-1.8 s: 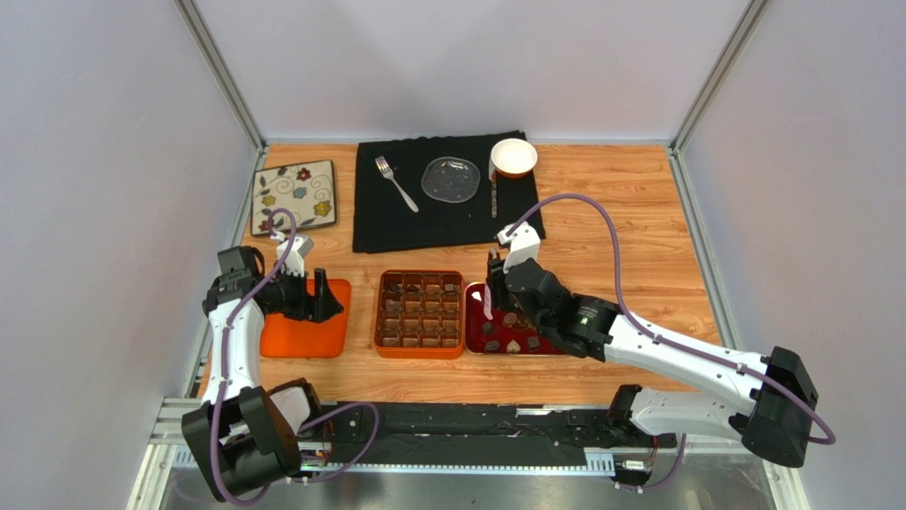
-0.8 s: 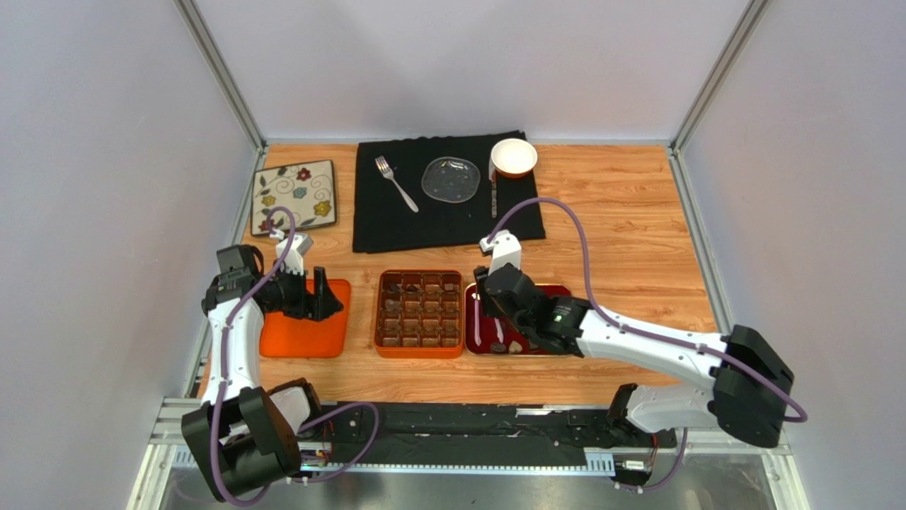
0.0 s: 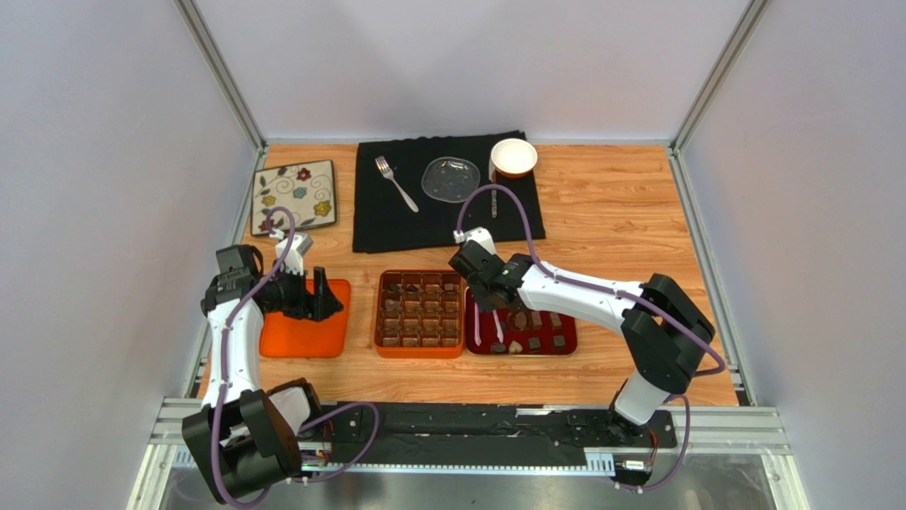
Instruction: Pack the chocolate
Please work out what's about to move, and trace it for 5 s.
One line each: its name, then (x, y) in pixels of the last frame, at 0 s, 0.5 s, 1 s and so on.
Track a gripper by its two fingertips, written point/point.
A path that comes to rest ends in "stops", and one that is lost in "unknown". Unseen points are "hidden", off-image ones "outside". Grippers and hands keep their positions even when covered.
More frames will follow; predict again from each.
metal tongs with pink tips: (484, 310) (487, 310) (487, 294) (457, 278) (413, 277) (383, 275) (374, 268) (379, 263) (400, 233) (465, 142) (444, 249)
robot's left gripper: (318, 301)/(342, 306) (318, 302)/(342, 307) (317, 295)/(341, 301) (346, 266)/(358, 284) (369, 286)/(375, 315) (373, 289)/(376, 309) (374, 296)/(375, 301) (379, 296)/(379, 296) (398, 285)/(398, 285) (443, 161)/(443, 161) (413, 307)/(413, 307)
robot's right gripper: (486, 300)/(494, 297) (494, 305)/(497, 304) (493, 289)/(494, 288) (466, 274)/(466, 274) (408, 279)/(408, 278) (379, 269)/(380, 268) (371, 262)/(371, 262) (399, 274)/(403, 268) (460, 252)/(474, 215) (477, 294)/(483, 253) (507, 303)/(517, 255)

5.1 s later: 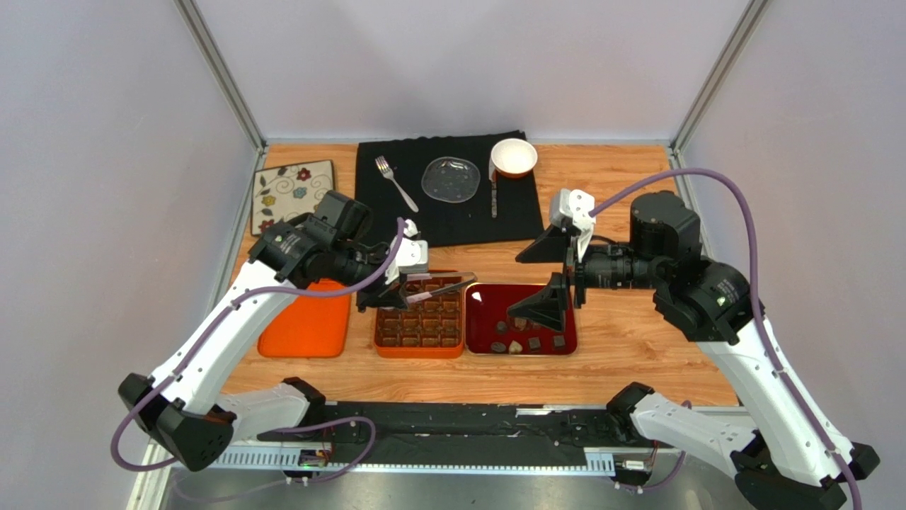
metal tongs with pink tips: (433, 288) (439, 302) stops
robot's right gripper: (508, 308)/(516, 259) (467, 316)/(472, 267) (436, 316)/(446, 272) (423, 309)/(436, 268) (421, 313)/(434, 274) (421, 315)/(432, 279) (422, 316)/(431, 287) (425, 317)/(433, 291) (427, 316)/(436, 291) stops

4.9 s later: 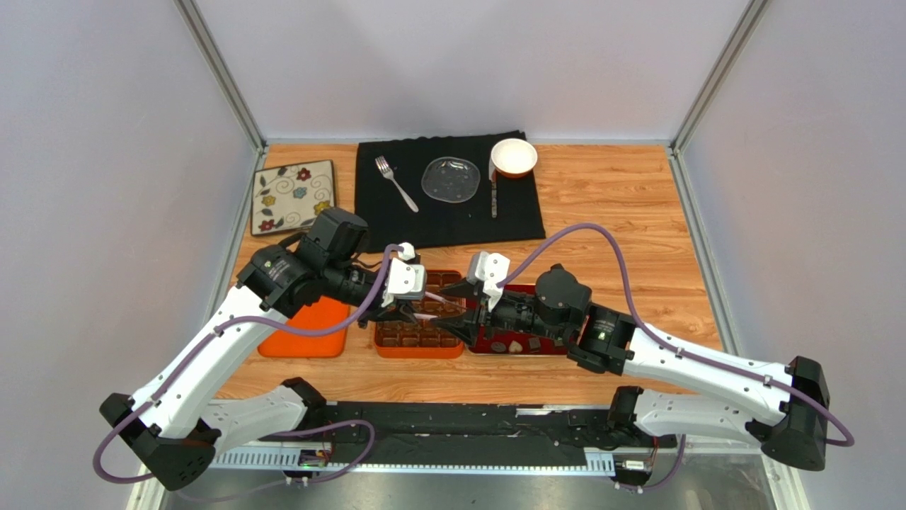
metal tongs with pink tips: (440, 306) (437, 301) (434, 297) (433, 297) (431, 300) (430, 300) (430, 300) (431, 302) (435, 304) (463, 296) (513, 299)
robot's left gripper: (417, 317)/(417, 317) (408, 313)/(408, 313) (408, 315)/(408, 315) (407, 317)/(407, 317) (406, 318)/(406, 318) (405, 319)/(405, 319) (405, 319)/(405, 319) (405, 320)/(405, 320) (404, 311)/(405, 323) (389, 280)/(397, 309) (368, 280)/(378, 293)
robot's right gripper: (432, 319)/(440, 291) (452, 319)/(464, 284) (436, 319)/(448, 285) (428, 314)/(439, 284) (426, 314)/(435, 289) (426, 310)/(436, 281) (425, 309)/(433, 286) (428, 312)/(433, 293) (431, 311)/(435, 298) (461, 298)/(466, 290) (505, 301)/(511, 295)

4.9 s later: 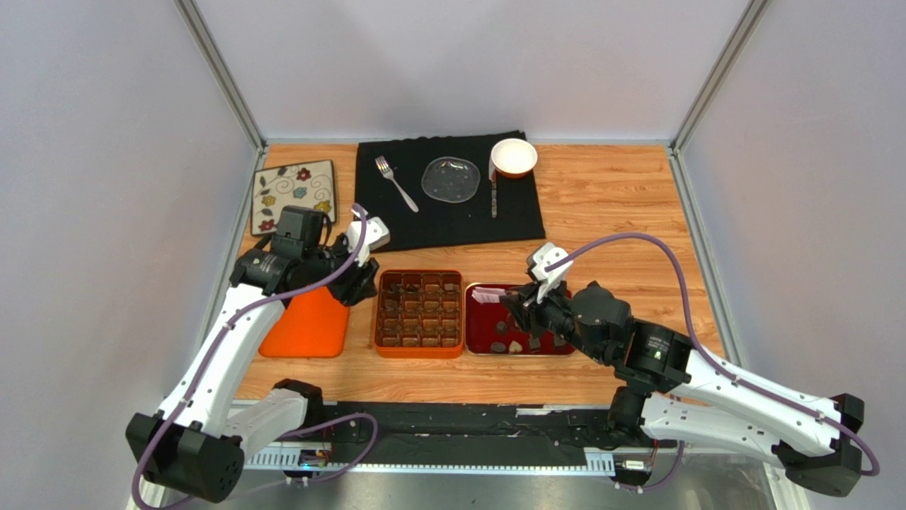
metal tongs with pink tips: (511, 297) (529, 310) (527, 314) (524, 315) (521, 315) (520, 313) (516, 306) (505, 289) (476, 277) (455, 266) (447, 261)
dark chocolate piece: (501, 327) (501, 327) (501, 327) (501, 327) (501, 327) (500, 328) (494, 322) (480, 303) (452, 294) (432, 286) (425, 283)
robot's left gripper: (368, 277)/(378, 292) (372, 289)/(380, 299) (374, 292)/(381, 301) (375, 293)/(381, 301) (375, 294)/(381, 302) (375, 294)/(381, 302) (366, 299)/(379, 313) (346, 296)/(366, 308) (346, 304)/(366, 314) stops
robot's right gripper: (501, 299)/(508, 293) (514, 314)/(521, 308) (512, 319)/(522, 313) (510, 317)/(521, 310) (509, 320)/(520, 313) (507, 318)/(518, 311) (508, 319)/(516, 313) (495, 291)/(502, 285) (457, 280)/(464, 274) (434, 266)/(441, 261) (435, 265)/(442, 258)

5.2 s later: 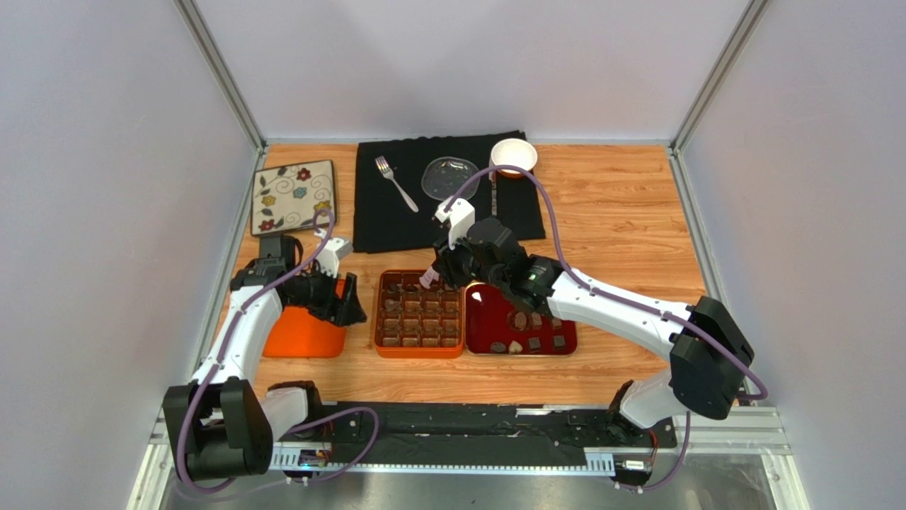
metal tongs with pink tips: (447, 261) (447, 261) (491, 275) (532, 296) (541, 304) (537, 303) (532, 301) (530, 299) (527, 298) (527, 299) (524, 284)
brown chocolate piece: (520, 320) (520, 320) (520, 320) (520, 320) (520, 320) (520, 320) (520, 320) (520, 320) (519, 320) (515, 322) (507, 307)
robot's right gripper: (434, 265)/(442, 258) (435, 264)/(442, 257) (479, 273)/(488, 267) (524, 297)/(536, 292) (534, 307)/(547, 303) (526, 303)/(539, 299) (523, 299)/(534, 295) (522, 294)/(533, 290) (517, 294)/(528, 290) (518, 297)/(527, 293) (515, 288)/(523, 285)

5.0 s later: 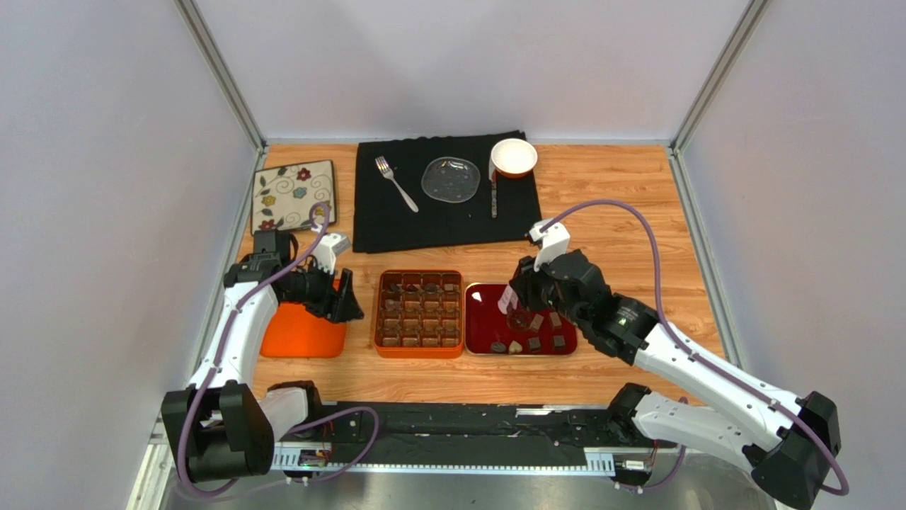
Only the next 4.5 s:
metal tongs with pink tips: (524, 283) (472, 276) (428, 277) (420, 277) (419, 275) (430, 270) (489, 278) (538, 295) (547, 299) (545, 298)
brown chocolate piece: (507, 306) (456, 299) (414, 299) stops
robot's right gripper: (511, 282)/(519, 279) (451, 271)/(458, 266) (411, 271)/(418, 266) (404, 275)/(411, 269) (403, 274)/(411, 267) (409, 268)/(414, 263) (489, 279)/(495, 276) (538, 292)/(550, 290) (547, 298)/(561, 297) (538, 295)/(551, 294)

